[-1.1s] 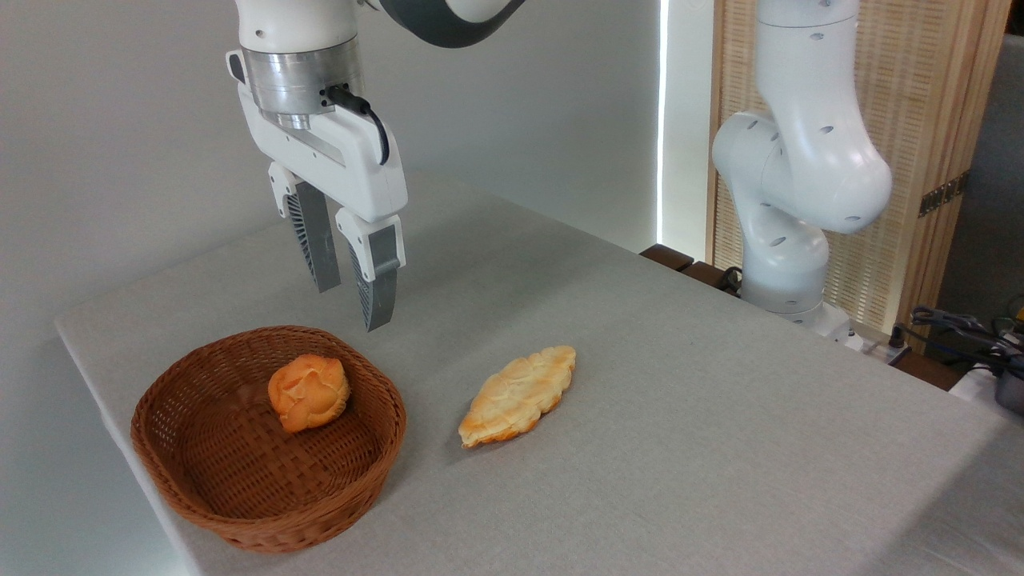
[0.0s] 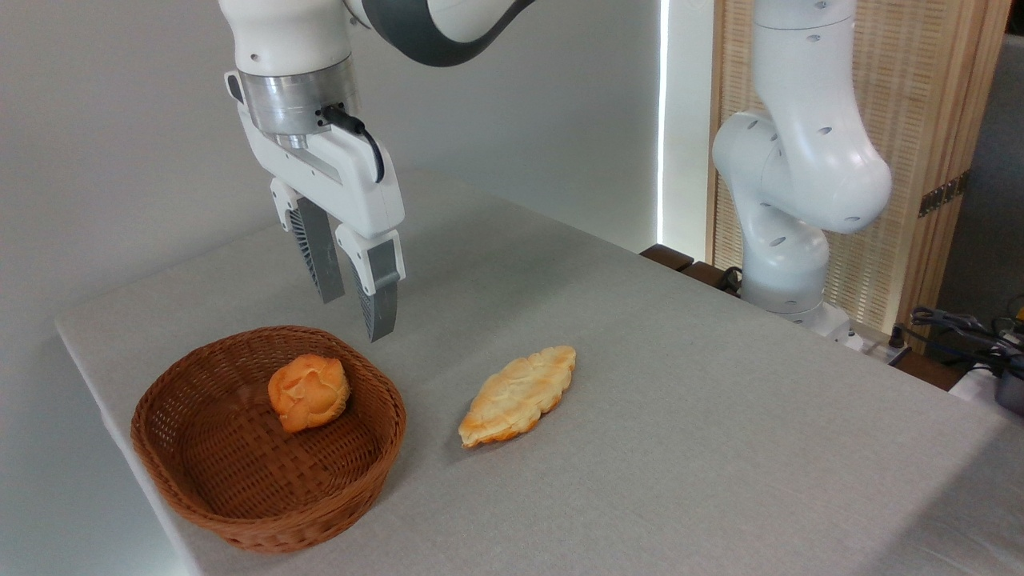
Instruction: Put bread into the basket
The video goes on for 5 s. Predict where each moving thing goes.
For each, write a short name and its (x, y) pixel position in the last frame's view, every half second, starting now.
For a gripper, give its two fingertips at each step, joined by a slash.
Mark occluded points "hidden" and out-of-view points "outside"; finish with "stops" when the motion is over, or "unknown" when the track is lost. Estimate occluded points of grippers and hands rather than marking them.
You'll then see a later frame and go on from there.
long braided bread: (518, 395) (518, 395) (518, 395) (512, 390) (492, 372) (495, 377) (485, 364) (434, 327) (337, 337) (294, 363) (318, 442)
robot gripper: (381, 338)/(333, 299) (442, 371)/(392, 336) (518, 406)/(466, 375) (532, 425)/(483, 396) (517, 428)/(472, 399) (503, 416)/(478, 400) (486, 395)/(466, 382) (428, 354)/(408, 342) (327, 361)/(308, 346) (283, 392)/(264, 373) (272, 389)/(229, 342)

